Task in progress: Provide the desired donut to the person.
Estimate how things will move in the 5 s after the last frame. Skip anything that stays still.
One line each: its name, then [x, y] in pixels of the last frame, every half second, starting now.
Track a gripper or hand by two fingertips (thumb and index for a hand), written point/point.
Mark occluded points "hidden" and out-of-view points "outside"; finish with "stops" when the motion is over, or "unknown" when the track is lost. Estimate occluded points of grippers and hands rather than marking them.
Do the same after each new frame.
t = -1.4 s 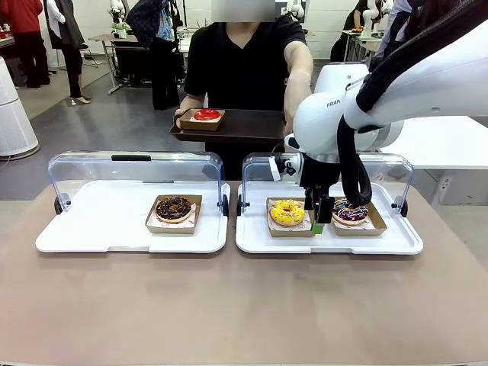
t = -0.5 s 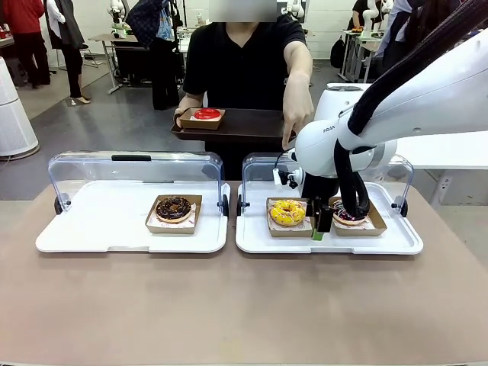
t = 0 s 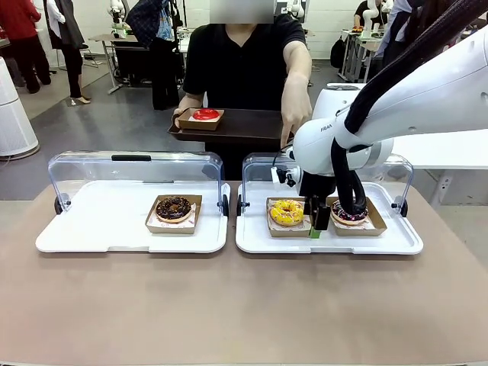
yellow donut in cardboard box: [290, 217] [290, 217] [290, 217] [290, 217] [289, 218] [290, 220] [293, 211] [294, 179] [291, 146] [290, 141] [290, 141]
red donut in cardboard box: [201, 118] [200, 119] [200, 120] [200, 120] [202, 119] [203, 118] [203, 116] [201, 116] [196, 115] [192, 118] [187, 123]
human hand on the left: [175, 112]/[179, 127] [175, 113]/[178, 128] [174, 113]/[177, 129] [174, 113]/[178, 129] [176, 112]/[179, 128] [177, 111]/[180, 126] [175, 108]/[177, 123] [172, 107]/[172, 122] [167, 106]/[167, 122] [161, 109]/[162, 127] [155, 113]/[157, 133]
human hand on the right: [293, 128]/[283, 147] [293, 115]/[283, 125] [293, 102]/[283, 104] [292, 100]/[285, 100] [292, 115]/[291, 125] [290, 118]/[293, 132] [289, 115]/[292, 129] [290, 113]/[293, 128] [292, 108]/[296, 126] [293, 111]/[299, 129] [295, 115]/[301, 133]
robot's right gripper: [307, 217]/[312, 238] [306, 220]/[312, 242] [306, 231]/[308, 240] [307, 237]/[307, 237] [307, 239]/[307, 239] [308, 238]/[308, 238] [313, 221]/[313, 221] [317, 196]/[317, 196] [312, 153]/[312, 154] stops

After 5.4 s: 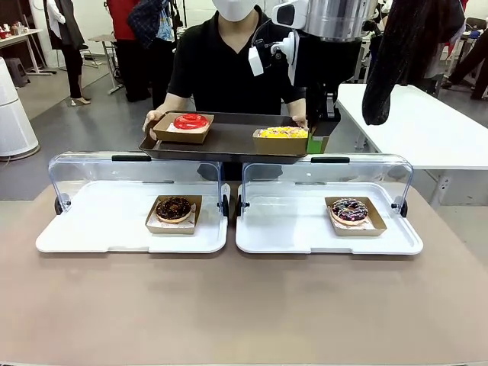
yellow donut in cardboard box: [291, 141] [281, 123] [272, 105] [263, 87] [265, 103] [265, 118] [264, 129] [263, 133] [262, 134] [261, 131] [268, 124]
dark brown serving tray: [226, 138] [226, 137] [226, 135] [226, 134] [226, 134] [226, 134] [226, 134] [225, 136] [223, 136] [222, 134] [230, 128]
human hand on the left: [149, 117]/[153, 138] [150, 116]/[154, 137] [151, 115]/[154, 136] [152, 114]/[155, 135] [152, 114]/[155, 135] [152, 114]/[156, 135] [152, 115]/[156, 136] [150, 117]/[154, 137] [148, 118]/[151, 138] [146, 117]/[150, 137] [156, 112]/[159, 130]
human hand on the right: [297, 119]/[303, 137] [300, 118]/[302, 137] [303, 116]/[302, 137] [307, 115]/[301, 136] [307, 115]/[302, 136] [307, 116]/[302, 136] [306, 117]/[301, 137] [305, 117]/[299, 138] [303, 116]/[296, 137] [298, 115]/[294, 135] [301, 112]/[299, 130]
robot's right gripper: [312, 151]/[312, 152] [312, 151]/[312, 152] [307, 142]/[307, 142] [283, 101]/[283, 101] [279, 111]/[279, 111] [282, 131]/[282, 131] [279, 128]/[280, 142] [277, 123]/[279, 141] [276, 122]/[278, 140] [282, 114]/[286, 131] [358, 134]/[370, 156]

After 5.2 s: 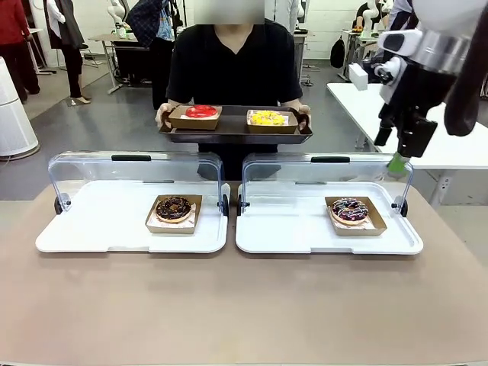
yellow donut in cardboard box: [272, 121] [307, 110] [333, 101] [334, 95] [337, 94] [357, 97] [381, 108] [399, 117] [409, 120] [413, 121] [413, 121]
red donut in cardboard box: [195, 117] [236, 111] [286, 109] [316, 108] [336, 110] [359, 112] [389, 124] [412, 134] [422, 137] [426, 138] [426, 138]
dark brown serving tray: [236, 125] [273, 115] [310, 110] [324, 106] [338, 106] [362, 109] [387, 119] [407, 128] [417, 131] [421, 132] [421, 132]
human hand on the left: [162, 109]/[165, 126] [207, 108]/[214, 124] [263, 109]/[273, 124] [309, 113]/[313, 124] [338, 115]/[339, 124] [364, 118]/[366, 126] [396, 130]/[399, 137] [421, 140]/[425, 147] [433, 144]/[439, 151] [437, 146]/[444, 153] [436, 146]/[443, 153]
human hand on the right: [305, 110]/[302, 127] [324, 98]/[328, 111] [332, 89]/[339, 95] [321, 83]/[327, 88] [323, 83]/[331, 87] [336, 88]/[345, 89] [356, 98]/[365, 100] [373, 106]/[382, 108] [383, 109]/[392, 110] [387, 110]/[396, 111] [387, 110]/[396, 111]
robot's right gripper: [379, 147]/[391, 171] [381, 150]/[392, 174] [383, 151]/[394, 175] [383, 151]/[394, 175] [383, 151]/[394, 175] [393, 148]/[413, 167] [452, 117]/outside outside [477, 126]/outside stops

